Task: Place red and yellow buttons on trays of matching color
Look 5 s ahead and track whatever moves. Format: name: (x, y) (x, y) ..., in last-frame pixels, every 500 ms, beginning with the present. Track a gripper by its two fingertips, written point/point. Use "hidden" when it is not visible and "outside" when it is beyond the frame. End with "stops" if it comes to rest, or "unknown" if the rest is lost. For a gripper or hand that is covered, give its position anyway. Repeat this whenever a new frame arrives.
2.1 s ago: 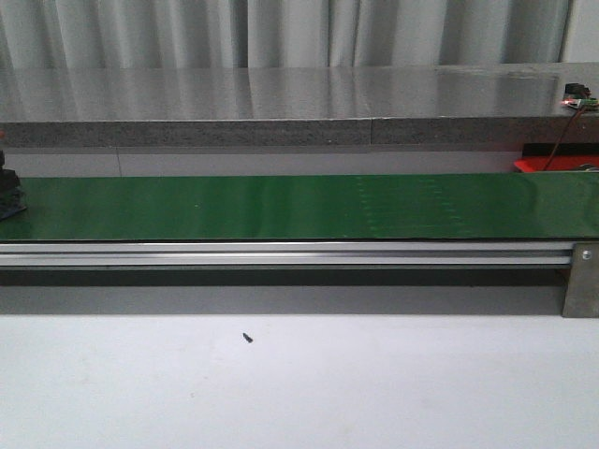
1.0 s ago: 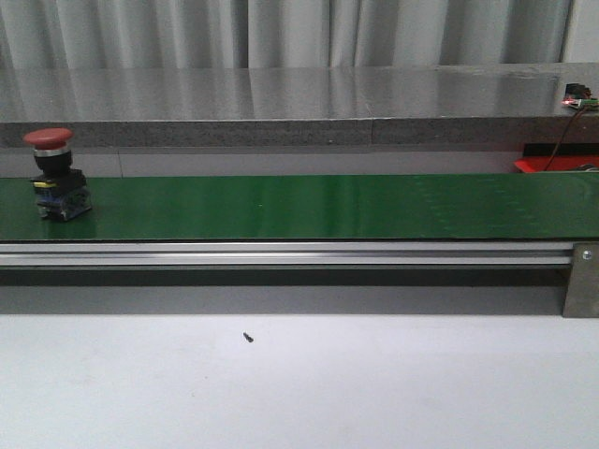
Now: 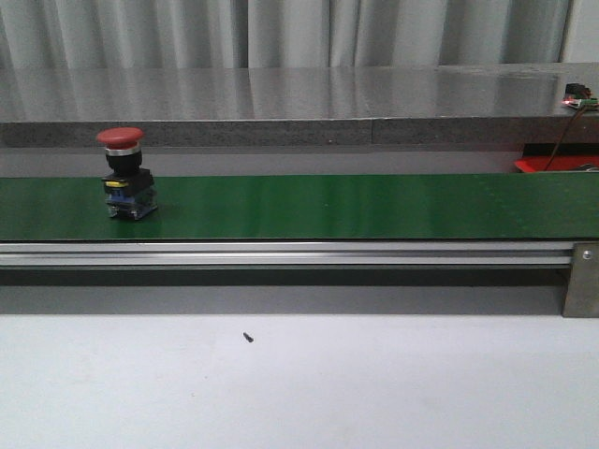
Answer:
red mushroom push button: (127, 174) (163, 174) (198, 174) (230, 174) (264, 174) (299, 173) (335, 172) (372, 172) (407, 171) (464, 125) hidden
yellow mushroom push button: hidden hidden hidden (1, 190) (14, 182) (30, 171) (64, 170) (98, 170) (130, 169) (163, 169) (195, 168)
robot's right gripper: outside outside outside outside outside outside (461, 62)/(527, 63) (378, 93)/(447, 105) (382, 153)/(434, 158) (442, 114)/(480, 116) outside

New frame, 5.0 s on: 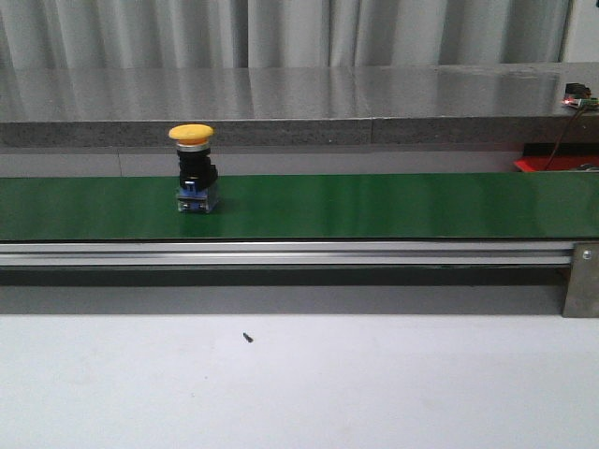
yellow mushroom push button: (195, 168) (227, 168) (259, 168) (292, 167) (325, 167) (360, 167) (396, 166) (431, 166) (459, 166) hidden hidden
robot's right gripper: outside outside outside outside outside (550, 72)/(596, 76) (428, 63)/(481, 75) (423, 100)/(484, 114) (444, 152)/(482, 156) (496, 102)/(538, 104) outside

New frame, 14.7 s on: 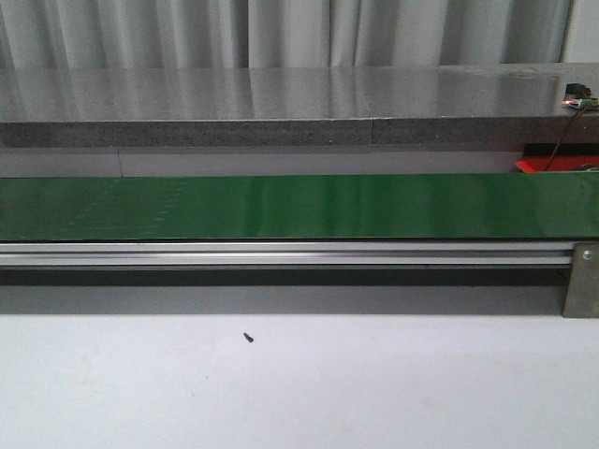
red mushroom push button: hidden hidden hidden (3, 180) (19, 168) (45, 167) (75, 167) (107, 167) (140, 166) (173, 166) (204, 166)

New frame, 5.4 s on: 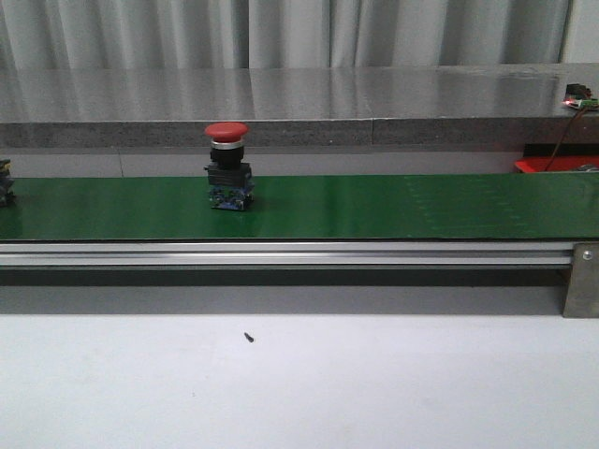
red mushroom push button: (229, 166) (258, 166) (292, 166) (326, 165) (360, 165) (390, 165) hidden hidden hidden hidden hidden
yellow mushroom push button: (2, 179) (13, 166) (42, 165) (75, 165) (107, 164) (136, 164) (167, 164) (198, 164) (233, 164) (268, 163) (294, 163)
robot's right gripper: outside outside outside (459, 56)/(514, 51) (382, 122)/(414, 107) (380, 149)/(401, 139) (457, 90)/(484, 84) outside outside outside outside

